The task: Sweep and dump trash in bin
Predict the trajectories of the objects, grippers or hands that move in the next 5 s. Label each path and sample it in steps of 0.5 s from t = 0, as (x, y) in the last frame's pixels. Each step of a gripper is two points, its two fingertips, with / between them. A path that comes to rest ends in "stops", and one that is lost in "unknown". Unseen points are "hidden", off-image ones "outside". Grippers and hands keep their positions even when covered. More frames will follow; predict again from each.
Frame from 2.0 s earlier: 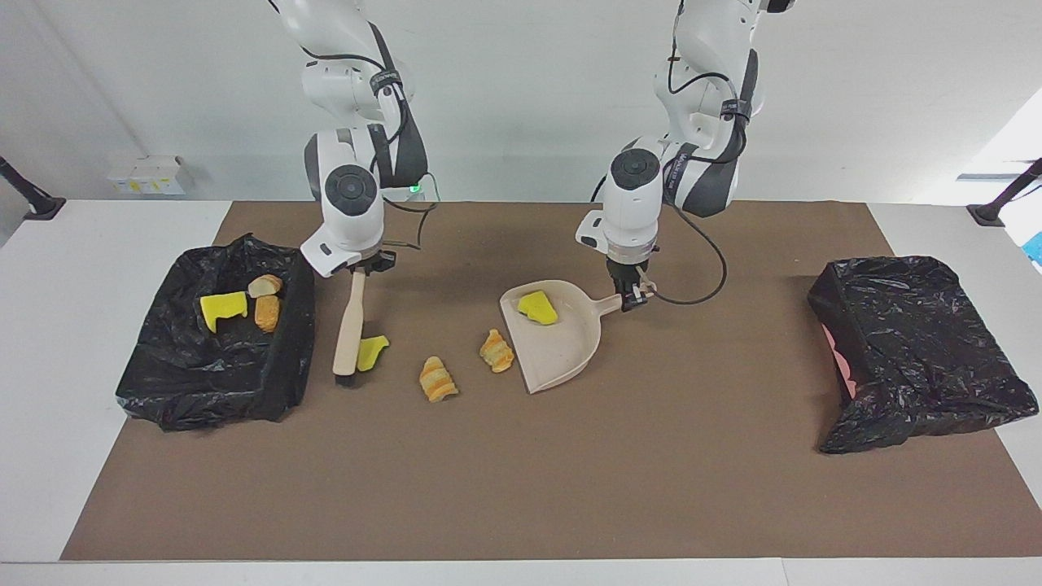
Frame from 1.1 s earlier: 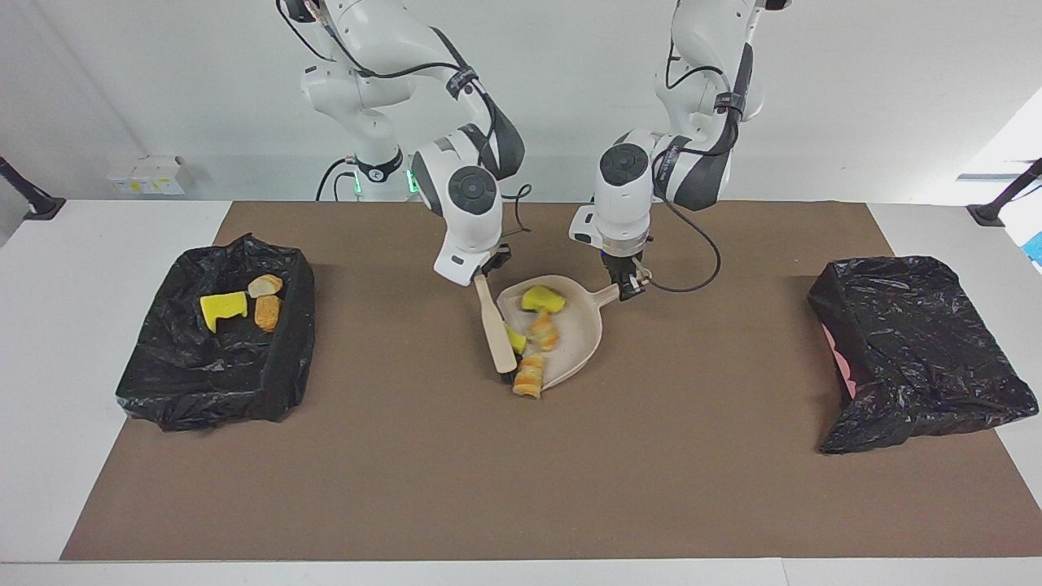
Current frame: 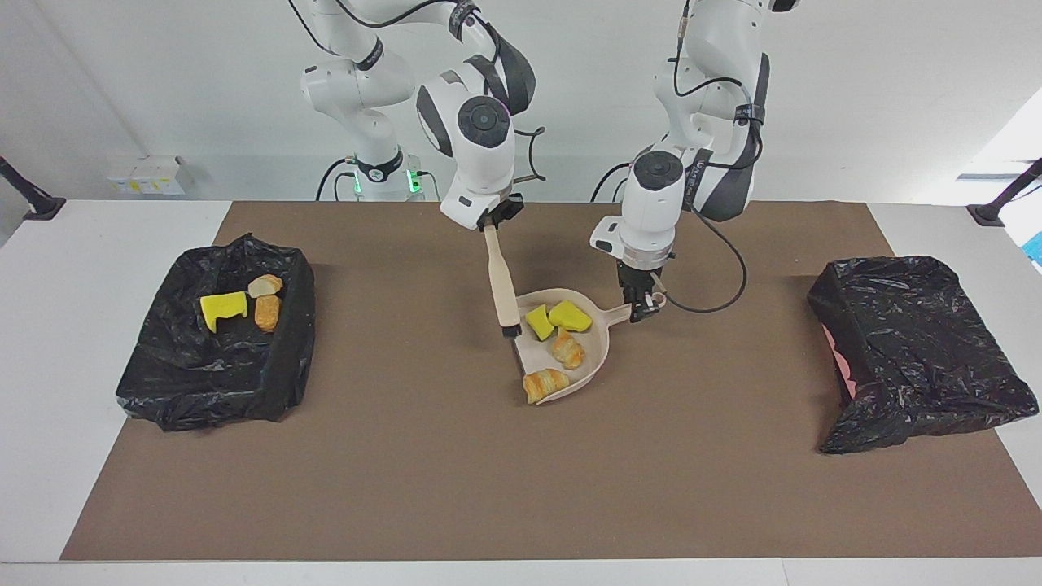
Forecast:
beige hand brush: (502, 282) (515, 263) (527, 243) (534, 232) stops
beige dustpan: (563, 342) (605, 340) (669, 332) (760, 313) (844, 296) (906, 295) (936, 302) (970, 294) (998, 281) (989, 283) (904, 301)
larger yellow sponge piece: (570, 316) (612, 314) (675, 306) (764, 287) (845, 270) (905, 268) (933, 277) (940, 282) (930, 293) (922, 300) (922, 300)
smaller yellow sponge piece: (541, 322) (581, 317) (643, 307) (731, 290) (811, 274) (869, 275) (892, 288) (892, 296) (889, 300) (889, 300) hidden
small croissant: (567, 348) (608, 348) (671, 342) (762, 324) (848, 305) (910, 303) (934, 315) (925, 327) (919, 336) stops
striped bread roll: (545, 384) (587, 386) (652, 380) (750, 362) (839, 344) (897, 342) (910, 352) (906, 358) stops
robot's left gripper: (629, 309)/(635, 321) (666, 320)/(673, 333) (743, 309)/(750, 324) (835, 293)/(845, 307) (925, 264)/(937, 277) (1004, 252)/(1018, 265) (1033, 255)/outside outside outside outside (986, 241)/(1001, 254)
robot's right gripper: (482, 228)/(494, 226) (499, 221)/(511, 220) (522, 183)/(534, 183) (523, 185)/(534, 185) (530, 188)/(540, 188) (525, 192)/(543, 192) (518, 209)/(556, 211) (464, 253)/(506, 260) (390, 252)/(439, 259) (307, 205)/(365, 215) (247, 180)/(306, 192)

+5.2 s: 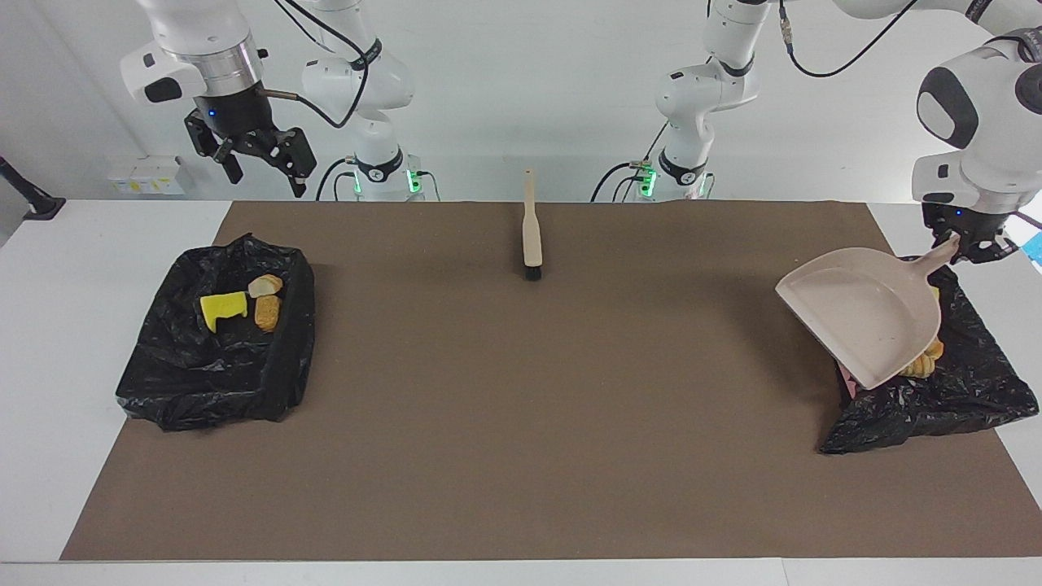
beige dustpan: (866, 309) (786, 328) (693, 333) (624, 343) (568, 376) (553, 390) stops
robot's left gripper: (946, 246)/(962, 258) (832, 254)/(849, 264) (709, 248)/(727, 254) (635, 260)/(652, 264) (574, 301)/(590, 304) (554, 315)/(569, 317) (546, 320)/(576, 324) (584, 320)/(631, 321) (658, 325)/(707, 323) (734, 312)/(785, 314) (792, 296)/(845, 300)

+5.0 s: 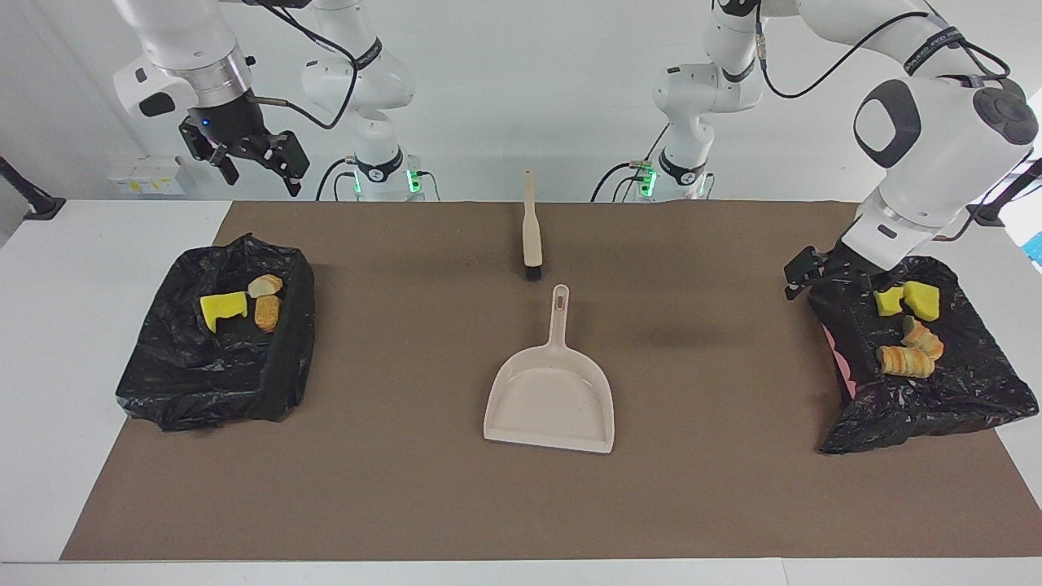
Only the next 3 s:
robot's left gripper: (793, 295)/(845, 300) (804, 269)/(857, 268) (804, 239)/(858, 240) (804, 232)/(859, 233) (804, 226)/(860, 229) stops

